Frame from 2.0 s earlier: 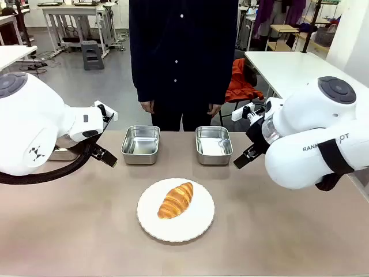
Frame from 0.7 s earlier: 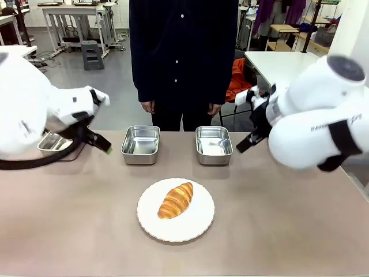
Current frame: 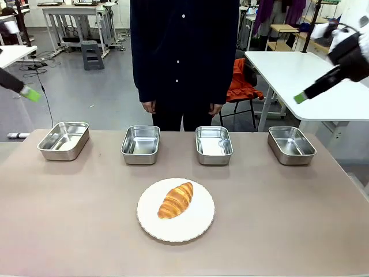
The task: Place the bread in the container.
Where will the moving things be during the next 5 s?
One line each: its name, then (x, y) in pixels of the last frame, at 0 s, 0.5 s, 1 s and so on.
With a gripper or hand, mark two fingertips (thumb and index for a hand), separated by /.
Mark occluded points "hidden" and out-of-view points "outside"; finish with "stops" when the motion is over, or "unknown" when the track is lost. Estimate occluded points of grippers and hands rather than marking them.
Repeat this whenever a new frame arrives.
robot's left gripper: (41, 102)/(34, 97) (24, 103)/(22, 97) (8, 95)/(5, 91) outside outside outside stops
robot's right gripper: (313, 91)/(297, 100) (322, 92)/(310, 103) (338, 84)/(326, 93) (366, 69)/(355, 76) outside/(362, 71) stops

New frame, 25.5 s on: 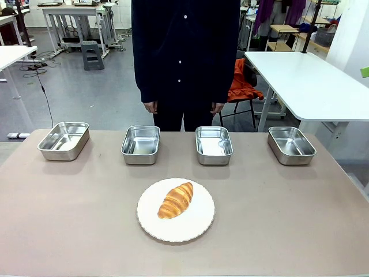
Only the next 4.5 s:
hand on the left: (156, 111)/(157, 114) (155, 111)/(156, 113) (155, 111)/(156, 113) (156, 111)/(157, 114) (158, 111)/(159, 114) (164, 111)/(164, 114) (170, 112)/(171, 115) (171, 113)/(172, 115) (164, 112)/(165, 115) (159, 112)/(159, 115)
hand on the right: (213, 110)/(210, 112) (213, 110)/(210, 112) (213, 110)/(210, 112) (214, 110)/(212, 113) (249, 117)/(257, 122) (268, 118)/(283, 123) (269, 121)/(282, 126) (269, 123)/(282, 127) (266, 122)/(282, 127) (265, 121)/(283, 127)
robot's right gripper: outside/(362, 72) outside/(362, 72) outside/(362, 72) outside/(362, 72) outside/(362, 72) outside/(362, 72) outside/(362, 72) outside/(362, 72) (358, 64)/(346, 70) (303, 64)/(281, 72)

